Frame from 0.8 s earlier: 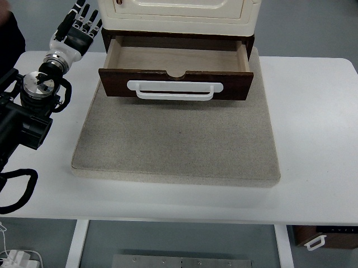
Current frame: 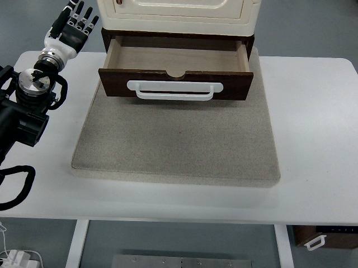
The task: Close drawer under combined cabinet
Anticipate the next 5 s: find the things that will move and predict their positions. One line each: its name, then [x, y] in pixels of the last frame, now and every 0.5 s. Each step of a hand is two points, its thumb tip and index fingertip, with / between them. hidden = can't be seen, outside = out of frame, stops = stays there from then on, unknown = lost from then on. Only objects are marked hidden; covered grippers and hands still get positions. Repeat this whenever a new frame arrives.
dark wooden drawer with white handle: [176, 69] [176, 69] [176, 69] [176, 69] [176, 69] [176, 69] [176, 69] [176, 69] [176, 69] [176, 69] [177, 62]
black and white robot hand: [68, 9]/[76, 0] outside outside outside outside [217, 70]/[248, 5] [217, 147]/[260, 93] [200, 174]/[237, 133] [190, 163]/[219, 126] [185, 149]/[208, 116] [185, 131]/[204, 102]

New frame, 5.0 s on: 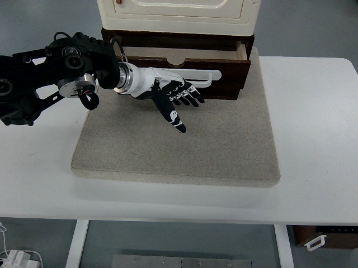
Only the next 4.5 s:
dark wooden drawer with white handle: [177, 62] [177, 57] [177, 52] stops
black and white robot hand: [185, 131]/[204, 102] [184, 119]/[200, 89] [184, 107]/[196, 76] outside outside outside outside outside outside [45, 1]/[57, 0]

